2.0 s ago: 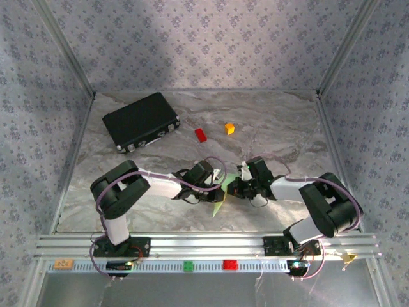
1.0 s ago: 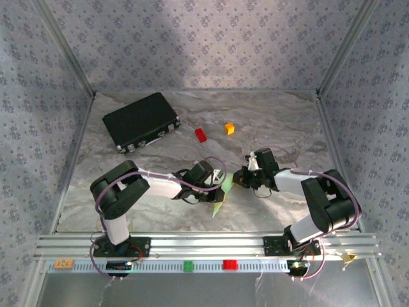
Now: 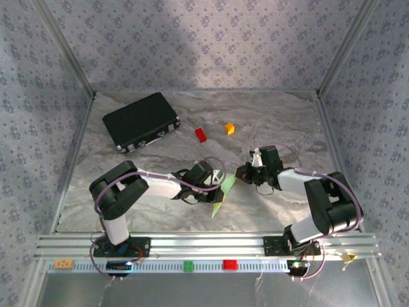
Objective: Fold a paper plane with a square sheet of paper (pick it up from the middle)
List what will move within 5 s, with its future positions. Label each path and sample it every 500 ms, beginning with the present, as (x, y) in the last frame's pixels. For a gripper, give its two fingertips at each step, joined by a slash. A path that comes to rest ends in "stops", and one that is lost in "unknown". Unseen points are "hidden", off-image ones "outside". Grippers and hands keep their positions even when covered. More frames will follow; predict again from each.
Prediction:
robot's left gripper: (223, 200)/(223, 200) (223, 200)/(223, 200) (226, 196)/(226, 196) (229, 195)/(229, 195) (220, 202)/(220, 202) (225, 195)/(225, 195) (224, 200)/(224, 200) (213, 208)/(213, 208) (228, 195)/(228, 195) (222, 203)/(222, 203) (213, 207)/(213, 207)
robot's right gripper: (235, 175)/(235, 175) (227, 182)/(228, 182) stops

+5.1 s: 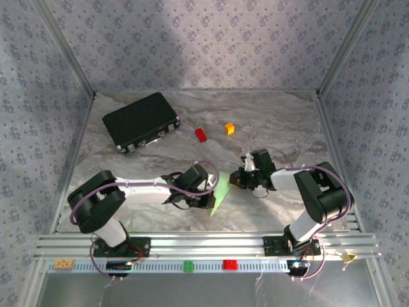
robot's left gripper: (214, 205)/(214, 205) (219, 202)/(219, 202) (219, 201)/(219, 201) (219, 201)/(219, 201) (219, 201)/(219, 201) (219, 201)/(219, 201) (219, 201)/(219, 201) (219, 201)/(219, 201) (219, 201)/(219, 201) (219, 201)/(220, 201) (215, 195)/(220, 194)
robot's right gripper: (229, 181)/(229, 181) (229, 181)/(229, 181) (223, 185)/(223, 185) (225, 193)/(225, 193) (227, 187)/(227, 187) (223, 194)/(223, 194) (225, 195)/(225, 195) (230, 182)/(230, 182) (232, 176)/(233, 177) (239, 164)/(241, 165) (239, 181)/(242, 184)

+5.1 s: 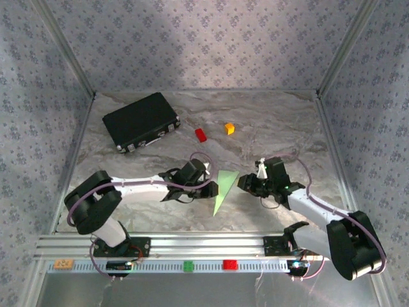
green paper plane: (224, 187) (224, 187) (224, 186) (224, 186) (225, 186) (225, 187) (225, 187) (225, 187) (213, 184) (204, 181) (203, 182)
robot's left gripper: (213, 192)/(217, 191) (213, 195)/(216, 195) (214, 196)/(216, 196) (215, 197)/(218, 197) (217, 197)/(220, 197) (217, 199)/(221, 199) (220, 199)/(222, 199) (221, 199)/(222, 199) (214, 188)/(214, 188) (201, 189)/(201, 189) (201, 191)/(202, 191)
robot's right gripper: (237, 184)/(241, 186) (232, 193)/(235, 194) (230, 193)/(233, 195) (229, 196)/(232, 197) (227, 197)/(230, 198) (227, 197)/(229, 198) (226, 197)/(227, 198) (226, 197)/(227, 197) (232, 192)/(233, 192) stops

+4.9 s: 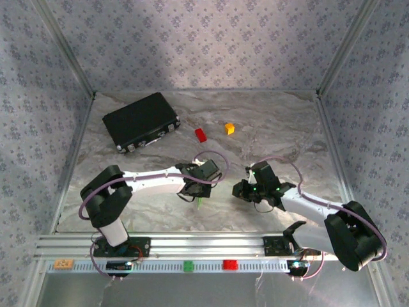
green paper plane: (203, 182) (203, 182) (203, 182) (203, 182) (203, 182) (204, 182) (209, 181) stops
robot's left gripper: (201, 190)/(201, 190) (200, 191)/(202, 192) (199, 192)/(202, 192) (199, 192)/(202, 192) (199, 193)/(202, 193) (200, 193)/(204, 193) (203, 192)/(211, 193) (205, 191)/(213, 192) (205, 191)/(213, 191) (205, 186)/(214, 186) (181, 175)/(199, 174)
robot's right gripper: (232, 192)/(234, 193) (232, 193)/(234, 193) (232, 193)/(234, 194) (232, 193)/(234, 194) (232, 194)/(233, 194) (232, 194)/(233, 194) (233, 192)/(235, 193) (237, 189)/(239, 190) (238, 188)/(240, 189) (241, 188)/(243, 189) (249, 169)/(259, 173)

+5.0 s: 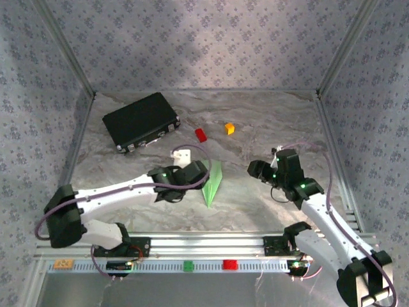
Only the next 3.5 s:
robot's left gripper: (178, 174)/(197, 173) (131, 166)/(155, 158) (105, 161)/(129, 153) (108, 152)/(131, 148) (110, 151)/(132, 147) stops
robot's right gripper: (250, 167)/(261, 172) (280, 152)/(297, 158) (281, 154)/(298, 157) (271, 150)/(292, 150) (273, 147)/(295, 147) stops

